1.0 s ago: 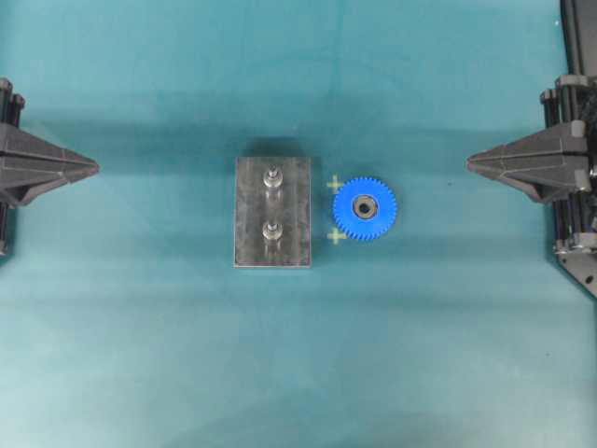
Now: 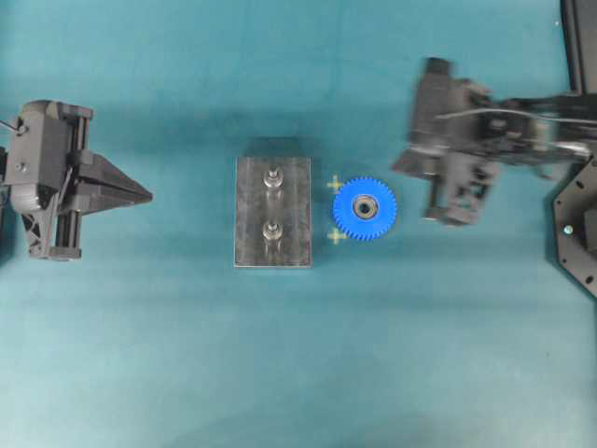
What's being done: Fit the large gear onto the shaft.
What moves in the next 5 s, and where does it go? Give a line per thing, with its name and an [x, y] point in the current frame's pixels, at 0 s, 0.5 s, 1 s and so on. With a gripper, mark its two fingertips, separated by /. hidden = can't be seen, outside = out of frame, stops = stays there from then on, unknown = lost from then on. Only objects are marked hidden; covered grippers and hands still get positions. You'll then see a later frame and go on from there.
large blue gear: [365, 208] [365, 208] [365, 208] [365, 208] [364, 209] [343, 192] [282, 164] [274, 167] [273, 168] [271, 173] [271, 173]
robot's left gripper: [157, 198]/[157, 201] [160, 200]/[160, 203] [161, 200]/[161, 202] [161, 200]/[161, 203] [163, 202]/[163, 204] [180, 210]/[180, 212] [181, 215]/[180, 218] [184, 214]/[183, 216] stops
robot's right gripper: [397, 170]/[398, 169] [369, 208]/[376, 155] [359, 212]/[365, 165] [362, 214]/[368, 167] [365, 211]/[369, 179] [347, 190]/[351, 162] [285, 158]/[288, 127] [273, 162]/[275, 132] [272, 162]/[274, 132] [276, 162]/[279, 119] [276, 162]/[279, 119]

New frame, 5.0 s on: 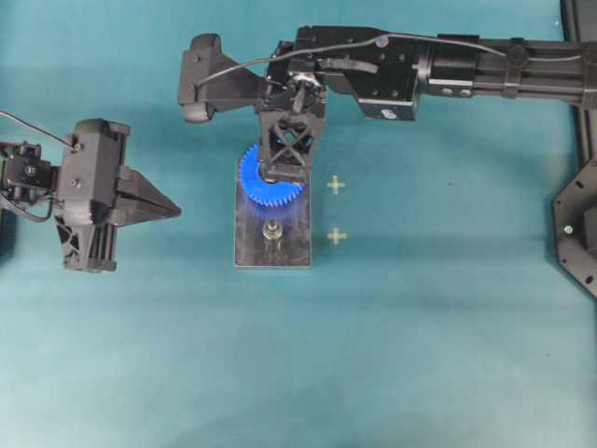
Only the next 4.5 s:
robot's left gripper: [186, 213]/[185, 216] [186, 214]/[186, 216] [186, 214]/[186, 216] [187, 215]/[187, 217] [190, 215]/[190, 218] [186, 214]/[186, 217] [163, 211]/[163, 213] [159, 209]/[158, 212] [147, 203]/[146, 205] unknown
robot's right gripper: [276, 162]/[279, 119] [286, 169]/[290, 127] [277, 167]/[280, 124] [266, 184]/[267, 141] [263, 190]/[265, 148] [276, 171]/[278, 126] [331, 162]/[334, 114] [358, 200]/[356, 152] [399, 194]/[402, 146] unknown

